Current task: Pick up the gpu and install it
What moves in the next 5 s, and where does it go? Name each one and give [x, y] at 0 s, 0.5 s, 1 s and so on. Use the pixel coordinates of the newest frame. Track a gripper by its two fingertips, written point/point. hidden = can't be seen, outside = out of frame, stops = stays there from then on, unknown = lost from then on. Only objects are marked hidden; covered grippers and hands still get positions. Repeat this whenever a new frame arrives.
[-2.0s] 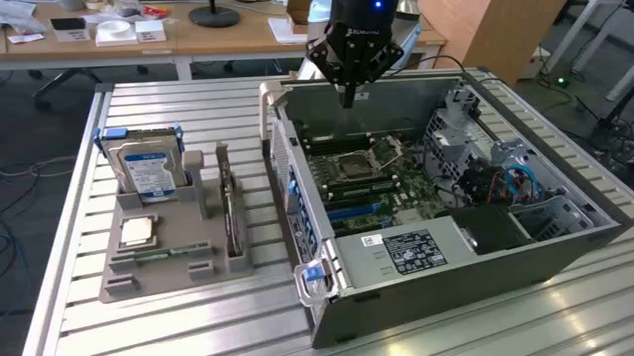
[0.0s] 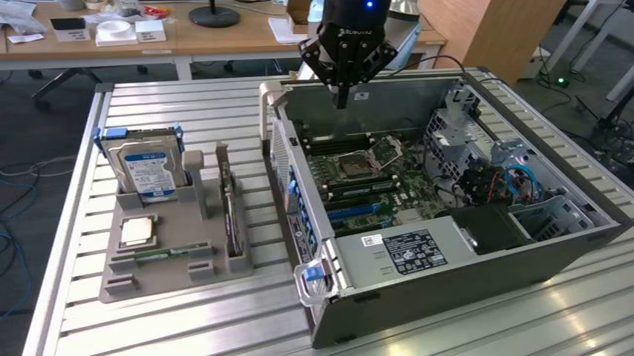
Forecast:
gripper: [338, 106]/[338, 106] [335, 106]/[335, 106] [333, 106]/[332, 106] [331, 106]/[330, 106] [328, 107]/[327, 107] [323, 107]/[323, 107] [319, 108]/[318, 108] [314, 108]/[313, 108] [309, 108]/[309, 108] [306, 109]/[305, 109] [302, 109]/[302, 109]

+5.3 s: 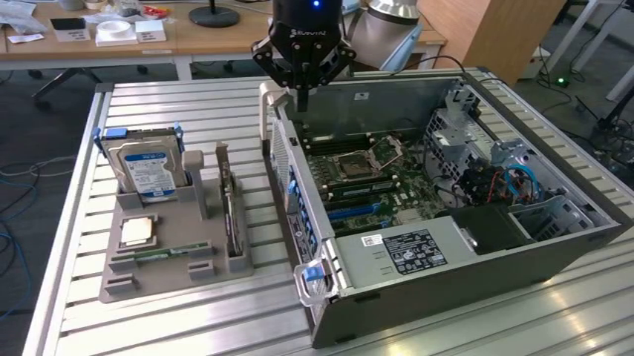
gripper: [300, 109]/[299, 109] [296, 110]/[296, 110] [281, 111]/[281, 111] [279, 111]/[279, 111] [279, 111]/[279, 111] [276, 111]/[275, 111] [269, 112]/[268, 112] [260, 113]/[259, 113] [252, 114]/[251, 114] [245, 114]/[244, 114] [238, 115]/[237, 115]

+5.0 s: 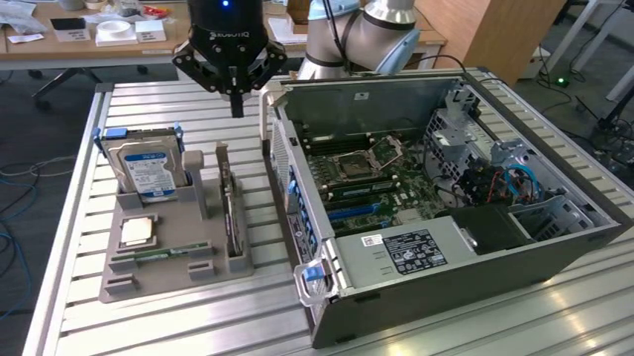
gripper: [238, 115]/[237, 115] [230, 116]/[229, 116] [225, 117]/[225, 117] [221, 117]/[220, 117] stops

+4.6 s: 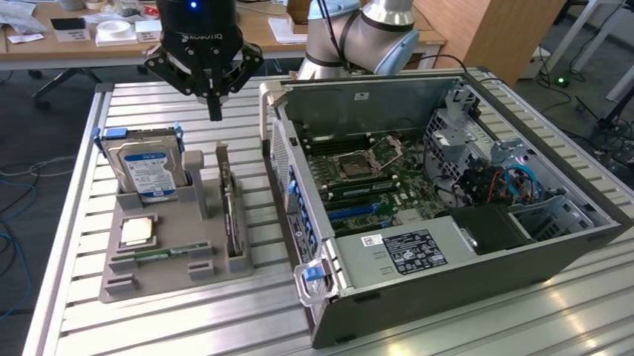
gripper: [217, 118]/[216, 118] [217, 119]/[216, 119] [216, 121]/[216, 121] [215, 125]/[215, 125] [214, 130]/[214, 130] [214, 135]/[213, 135] [213, 140]/[213, 140] [213, 144]/[212, 144] [213, 148]/[212, 148] stops

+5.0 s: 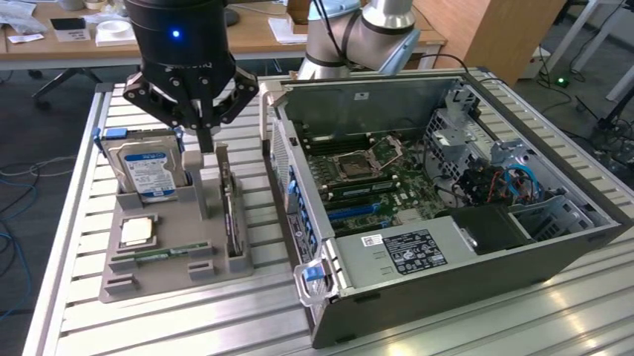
gripper: [209, 150]/[208, 150] [206, 150]/[205, 150] [205, 150]/[205, 150] [205, 150]/[205, 150] [209, 150]/[201, 151] [217, 149]/[193, 151] [219, 150]/[191, 152] [220, 154]/[192, 156] [220, 159]/[193, 161] [221, 164]/[195, 166] [222, 168]/[195, 170]

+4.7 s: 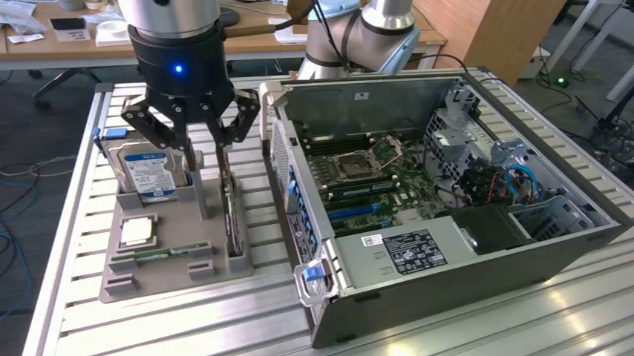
gripper: [221, 166]/[195, 168] [222, 169]/[196, 171] [222, 172]/[196, 174] [223, 175]/[197, 178] [223, 176]/[197, 178] [223, 176]/[197, 178] [224, 176]/[199, 178] [226, 176]/[201, 178] [227, 178]/[202, 180] [227, 182]/[203, 184] [228, 184]/[203, 186]

